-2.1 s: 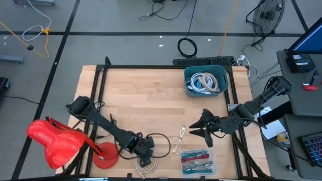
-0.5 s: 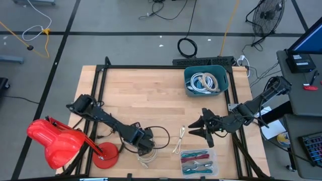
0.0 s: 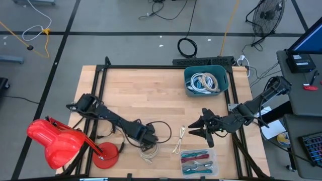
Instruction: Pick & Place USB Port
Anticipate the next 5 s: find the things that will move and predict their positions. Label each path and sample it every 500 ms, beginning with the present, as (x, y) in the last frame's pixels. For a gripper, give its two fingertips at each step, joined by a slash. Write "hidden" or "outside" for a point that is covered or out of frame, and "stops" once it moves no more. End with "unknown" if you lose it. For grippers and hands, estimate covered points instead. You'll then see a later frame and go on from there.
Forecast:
coiled beige cable: (149, 149) (160, 123) (154, 76) (162, 72) (166, 77) (168, 79) (168, 81) (169, 83) (191, 77) (223, 62) (239, 47)
robot's left gripper: (143, 134)/(144, 136) (149, 117)/(150, 118) (146, 78)/(148, 78) (155, 73)/(156, 73) (159, 76)/(160, 76) (162, 80)/(163, 80) (163, 82)/(164, 82) (161, 85)/(163, 86) (144, 81)/(147, 83) (143, 92)/(146, 93) (143, 93)/(146, 94)
robot's right gripper: (189, 132)/(188, 127) (188, 129)/(188, 124) (187, 106)/(189, 102) (176, 97)/(180, 90) (170, 97)/(174, 90) (171, 96)/(174, 90) (172, 95)/(173, 93) (174, 96)/(174, 96) (195, 92)/(195, 92) (220, 74)/(220, 74) (235, 57)/(235, 57)

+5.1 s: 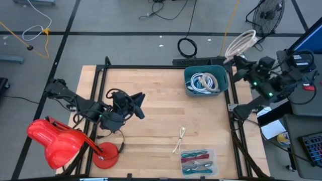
coiled beige cable: (241, 45) (254, 37) (227, 45) (193, 67) (160, 100) (187, 77) (208, 81) (213, 82) (211, 83) (208, 83) (206, 84)
robot's left gripper: (143, 93)/(146, 95) (144, 95)/(147, 97) (149, 102)/(151, 104) (147, 111)/(149, 114) (146, 112)/(148, 115) stops
robot's right gripper: (235, 56)/(235, 56) (242, 46)/(242, 46) (213, 56)/(213, 56) (185, 80)/(185, 80) (164, 110)/(164, 110) (184, 85)/(184, 85) (208, 79)/(208, 79) (217, 81)/(217, 81) (210, 81)/(210, 81) (200, 85)/(200, 85) (192, 86)/(192, 86)

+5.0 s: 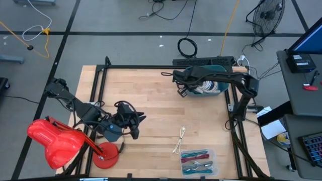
robot's left gripper: (145, 114)/(147, 117) (144, 114)/(146, 117) (144, 115)/(146, 118) (144, 115)/(146, 118) (144, 115)/(146, 118) (144, 115)/(146, 118) (146, 116)/(148, 119) (163, 130)/(164, 133) (182, 135)/(182, 138) (179, 129)/(180, 132) (181, 127)/(183, 130)
robot's right gripper: (192, 86)/(192, 86) (196, 85)/(197, 85) (197, 84)/(197, 84) (195, 86)/(199, 82) (186, 78)/(191, 76) (171, 85)/(171, 82) (184, 132)/(183, 127) (195, 146)/(196, 141) (203, 141)/(204, 137) (208, 141)/(209, 137) (210, 141)/(211, 136)

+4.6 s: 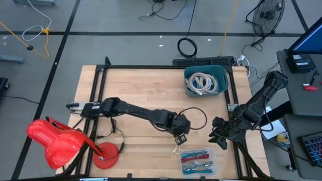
small white USB cable: (180, 140) (180, 140) (180, 140) (180, 140) (177, 139) (173, 137) (171, 137) stops
robot's left gripper: (178, 129)/(180, 132) (180, 129)/(182, 131) (180, 130)/(183, 134) (180, 133)/(183, 135) (179, 133)/(179, 133) (169, 128)/(169, 128) (172, 126)/(172, 126) (166, 131)/(171, 135) (167, 132)/(173, 135) (166, 133)/(171, 135) (168, 134)/(168, 134)

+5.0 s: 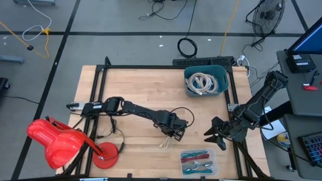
small white USB cable: (169, 136) (167, 135) (171, 121) (178, 119) (182, 110) (185, 107) (187, 107) (187, 108) (186, 116) (184, 128) (192, 150)
robot's left gripper: (168, 134)/(168, 134) (165, 132)/(165, 132) (172, 119)/(172, 119) (180, 120)/(180, 120) (181, 108)/(181, 108) (184, 107)/(184, 107) (185, 110)/(185, 110) (187, 110)/(187, 110) (186, 109)/(187, 111) (168, 90)/(171, 94) (159, 101)/(162, 106)
robot's right gripper: (205, 141)/(205, 136) (205, 141)/(205, 136) (200, 132)/(201, 128) (198, 113)/(200, 110) (195, 112)/(196, 109) (183, 114)/(185, 111) (181, 113)/(183, 110) (181, 113)/(181, 111) (180, 113)/(180, 113) (179, 131)/(179, 131) (198, 161)/(198, 161)

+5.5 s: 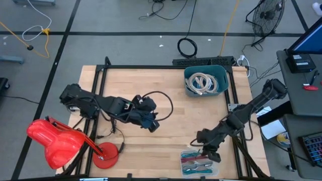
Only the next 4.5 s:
robot's right gripper: (202, 156)/(202, 156) (202, 158)/(202, 157) (200, 161)/(200, 161) (203, 157)/(203, 157) (202, 158)/(202, 158) (202, 158)/(202, 158) (202, 159)/(202, 158) (202, 163)/(202, 159) (192, 167)/(191, 160) (181, 148)/(181, 142)

